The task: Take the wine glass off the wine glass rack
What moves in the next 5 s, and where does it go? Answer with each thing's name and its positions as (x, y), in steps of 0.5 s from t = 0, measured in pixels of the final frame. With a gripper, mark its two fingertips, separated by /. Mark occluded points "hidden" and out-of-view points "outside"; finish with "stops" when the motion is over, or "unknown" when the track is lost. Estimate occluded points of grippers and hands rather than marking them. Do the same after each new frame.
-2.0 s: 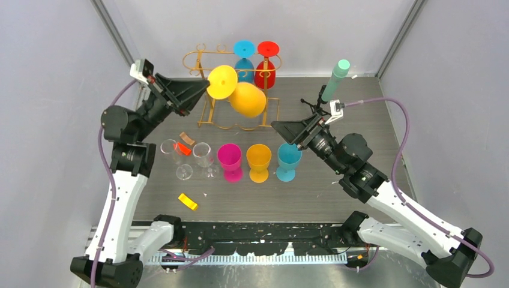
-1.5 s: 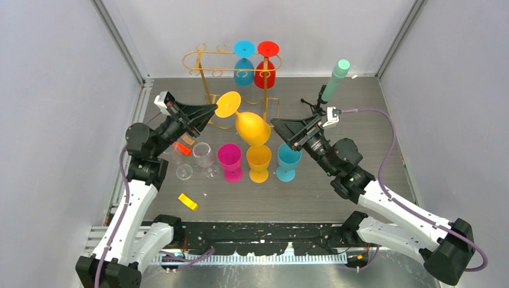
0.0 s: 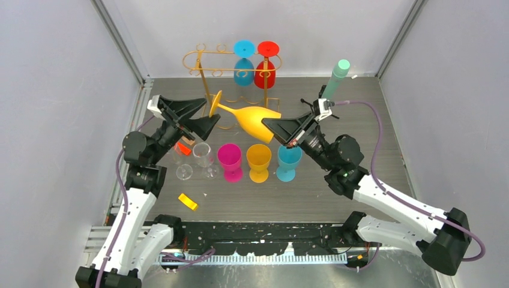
yellow wine glass: (250, 119) (280, 115) (312, 124) (320, 142) (322, 155) (320, 160) (317, 165) stops
robot's left gripper: (218, 114)/(205, 99) (215, 125)/(217, 115) (192, 128)/(209, 124) (191, 128)/(210, 122) (192, 123)/(211, 118) (192, 123)/(211, 118) (192, 123)/(210, 117) (196, 119)/(213, 113) (220, 85)/(231, 75) (226, 47)/(237, 34) (234, 53)/(244, 43)
robot's right gripper: (264, 119)/(264, 119) (283, 115)/(283, 115) (309, 125)/(309, 125) (321, 144)/(321, 144) (314, 155)/(314, 155) (311, 160)/(311, 160) (307, 161)/(311, 161) (304, 154)/(314, 155) (306, 145)/(314, 145) stops

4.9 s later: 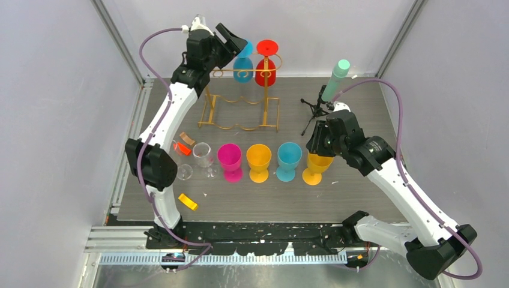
blue wine glass: (243, 62) (245, 63) (246, 61) (247, 57) (243, 51) (243, 43) (244, 44) (244, 47) (244, 50) (243, 62) (241, 67)
robot's left gripper: (233, 53)/(245, 42) (238, 51)/(244, 44) (242, 48)/(243, 44) (242, 45)/(242, 45) (239, 42)/(239, 42) (241, 32)/(241, 32) (227, 18)/(227, 18) (220, 5)/(220, 5) (225, 46)/(224, 46) (208, 55)/(207, 54) (209, 60)/(208, 60)
robot's right gripper: (308, 145)/(316, 146) (310, 144)/(318, 145) (312, 143)/(319, 144) (312, 143)/(320, 144) (312, 143)/(320, 144) (309, 141)/(325, 143) (305, 139)/(322, 141) (301, 137)/(317, 139) (294, 135)/(306, 137) (284, 109)/(289, 111) (273, 84)/(273, 86)

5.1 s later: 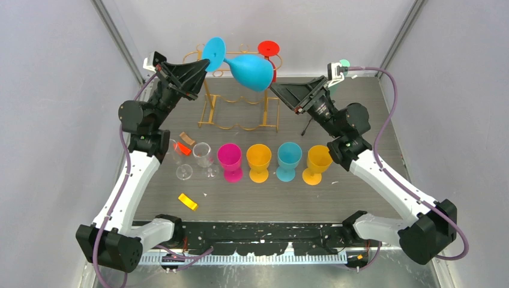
blue wine glass: (241, 68) (248, 69) (260, 74) (290, 90) (329, 119) (347, 149) (349, 165) (345, 169) stops
robot's left gripper: (209, 60)/(209, 60) (214, 60)/(213, 59) (225, 65)/(210, 52) (224, 80)/(207, 66) (205, 92)/(211, 92) (208, 101)/(220, 99) (209, 102)/(221, 100) (209, 103)/(222, 101) (210, 100)/(224, 97) (222, 79)/(234, 71) (237, 56)/(248, 45)
robot's right gripper: (273, 84)/(272, 85) (272, 77)/(267, 76) (275, 76)/(275, 76) (293, 93)/(293, 93) (332, 121)/(332, 121) (349, 144)/(349, 144) (340, 161)/(340, 161) (337, 162)/(339, 162) (335, 155)/(343, 158) (345, 145)/(351, 147) (333, 141)/(336, 143)

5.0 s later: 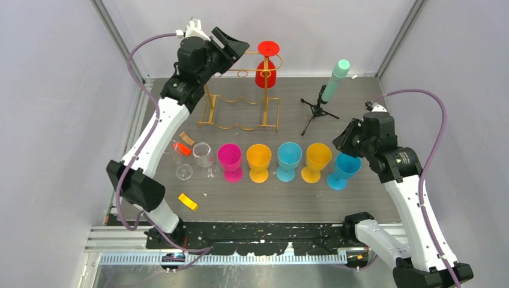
red wine glass: (266, 65) (266, 65) (266, 65) (266, 65) (265, 63) (264, 58) (262, 49) (263, 48) (264, 43) (267, 27) (269, 15)
robot's left gripper: (237, 55)/(248, 44) (250, 50)/(260, 39) (253, 49)/(263, 39) (260, 50)/(266, 42) (265, 48)/(266, 46) (264, 47)/(265, 47) (264, 34)/(264, 33) (261, 31)/(261, 31) (263, 31)/(264, 31) (266, 19)/(266, 18) (264, 6)/(264, 5)
robot's right gripper: (335, 141)/(338, 143) (327, 138)/(330, 139) (325, 138)/(328, 139) (324, 135)/(327, 136) (325, 135)/(328, 136) (326, 135)/(329, 136) (326, 135)/(329, 136) (327, 135)/(330, 136) (327, 134)/(331, 136) (323, 132)/(337, 137) (323, 130)/(337, 135)

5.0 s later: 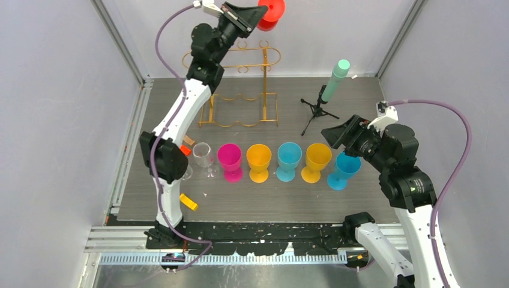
red wine glass: (270, 13) (265, 36) (270, 89) (269, 95) (271, 98) (284, 100) (311, 114) (349, 130) (370, 147) (373, 161) (372, 165)
robot's left gripper: (265, 6)/(266, 6) (248, 26)/(247, 26) (248, 75)/(248, 75) (241, 82)/(240, 81) (239, 82)/(239, 82) (247, 93)/(230, 76) (248, 107)/(241, 95) (234, 118)/(244, 111) (225, 129)/(239, 124) (220, 136)/(236, 133) (218, 139)/(235, 136)
robot's right gripper: (323, 130)/(338, 135) (318, 122)/(328, 127) (317, 104)/(321, 111) (303, 98)/(301, 108) (287, 102)/(286, 105) (292, 101)/(292, 101) (314, 115)/(314, 115) (344, 127)/(344, 127) (365, 139)/(365, 139) (368, 152)/(368, 152) (365, 153)/(371, 157)

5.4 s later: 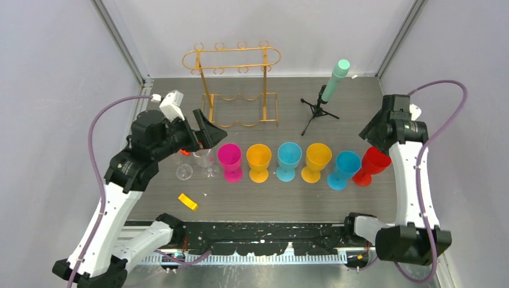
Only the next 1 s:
robot's left gripper: (205, 135)/(225, 132) (171, 148)/(195, 141) (136, 167)/(161, 159)
robot's right gripper: (366, 139)/(380, 149) (381, 142)/(400, 161) (409, 177)/(424, 198)

